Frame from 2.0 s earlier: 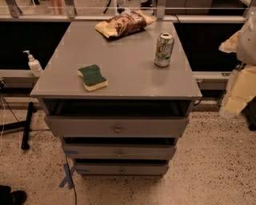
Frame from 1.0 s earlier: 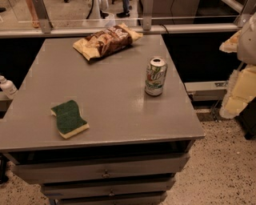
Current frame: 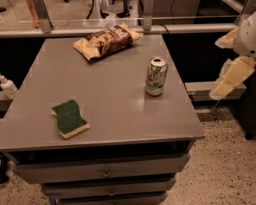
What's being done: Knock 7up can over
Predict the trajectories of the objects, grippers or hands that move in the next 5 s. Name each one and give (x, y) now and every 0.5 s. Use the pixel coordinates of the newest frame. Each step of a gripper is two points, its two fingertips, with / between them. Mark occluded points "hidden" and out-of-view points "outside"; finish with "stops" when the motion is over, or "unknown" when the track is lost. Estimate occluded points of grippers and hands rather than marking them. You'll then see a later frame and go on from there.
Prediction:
7up can: (156, 76) (156, 76) (156, 76) (155, 76) (155, 74) (155, 73) (154, 69) (151, 63) (144, 58) (136, 61) (128, 64)
robot gripper: (216, 43)/(212, 97) (204, 46)/(196, 92) (189, 55)/(178, 96) (174, 62)/(163, 96) (163, 64)/(155, 89) (152, 66)/(147, 82) (148, 62)/(144, 76) (145, 55)/(142, 72) (138, 50)/(138, 70) (129, 54)/(133, 74) (119, 57)/(129, 79)

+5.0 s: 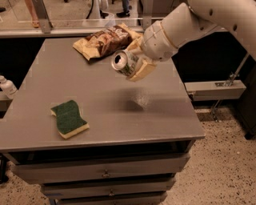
7up can: (128, 64) (124, 71) (122, 78) (123, 88) (126, 96) (128, 99) (129, 102) (133, 104) (143, 107) stops
robot gripper: (119, 57)/(129, 79) (115, 64)/(127, 86) (113, 71)/(126, 94) (112, 81)/(129, 102) (114, 90)/(134, 108) (114, 94)/(137, 111) (115, 97)/(140, 112) (111, 97)/(146, 114) (102, 92)/(160, 117) (108, 87)/(165, 114) (122, 72)/(172, 107)

